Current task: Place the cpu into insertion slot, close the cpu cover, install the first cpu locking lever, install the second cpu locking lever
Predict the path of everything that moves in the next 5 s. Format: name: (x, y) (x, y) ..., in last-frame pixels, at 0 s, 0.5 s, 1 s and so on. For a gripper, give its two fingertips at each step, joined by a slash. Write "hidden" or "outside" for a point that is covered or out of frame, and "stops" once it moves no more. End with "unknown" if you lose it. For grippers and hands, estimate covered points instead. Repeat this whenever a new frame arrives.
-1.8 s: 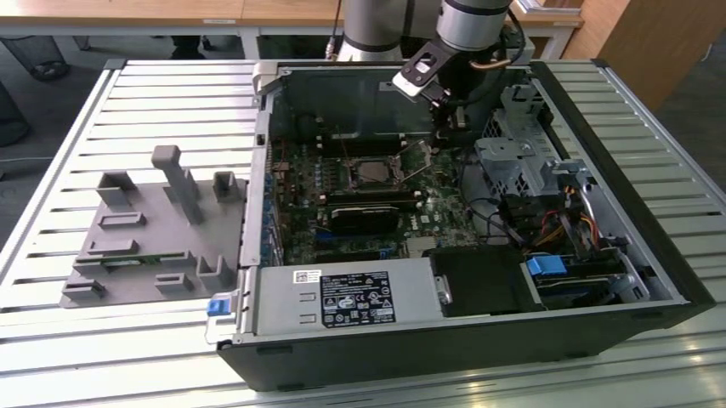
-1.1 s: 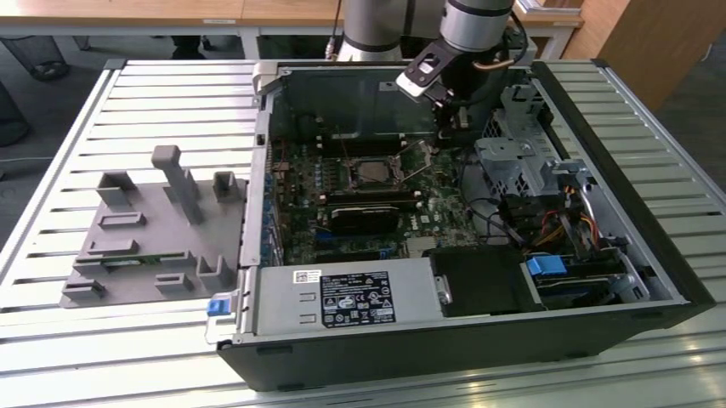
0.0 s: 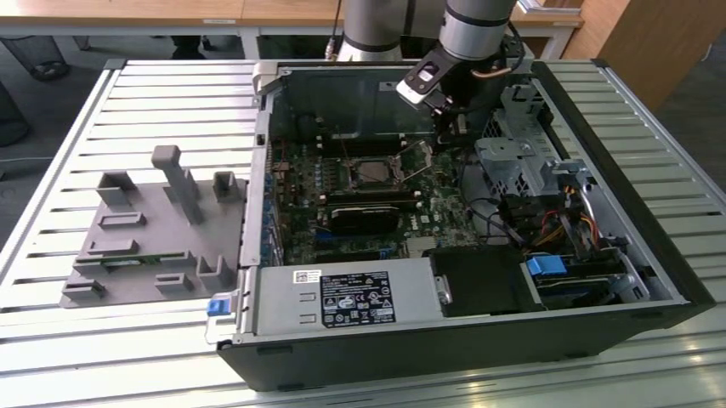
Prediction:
metal CPU socket cover: (414, 160) (414, 160) (413, 160) (411, 159) (410, 159) (408, 159) (406, 159) (402, 158) (399, 158) (396, 158) (393, 158)
gripper: (436, 154)/(436, 153) (436, 154)/(436, 154) (433, 154)/(432, 154) (428, 155)/(428, 154) (425, 155)/(424, 154) (420, 155)/(420, 154) (419, 155)/(418, 154) (417, 155)/(416, 155) (411, 156)/(411, 155) (408, 156)/(407, 156) (403, 157)/(402, 156)

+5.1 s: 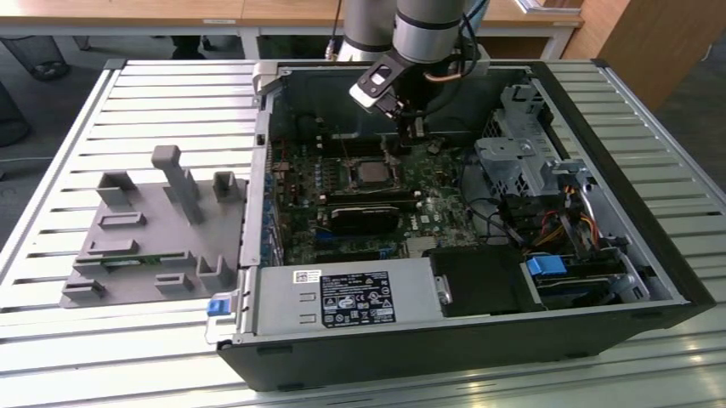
metal CPU socket cover: (392, 158) (390, 158) (387, 159) (384, 161) (382, 162) (379, 163) (376, 166) (375, 167) stops
gripper: (402, 157)/(401, 157) (397, 158)/(397, 158) (391, 160)/(390, 159) (387, 162)/(387, 162) (385, 165)/(385, 164) (379, 166)/(379, 165) (375, 169)/(375, 168) (372, 170)/(371, 170) (367, 171)/(367, 171) (362, 172)/(362, 171) (360, 174)/(360, 173)

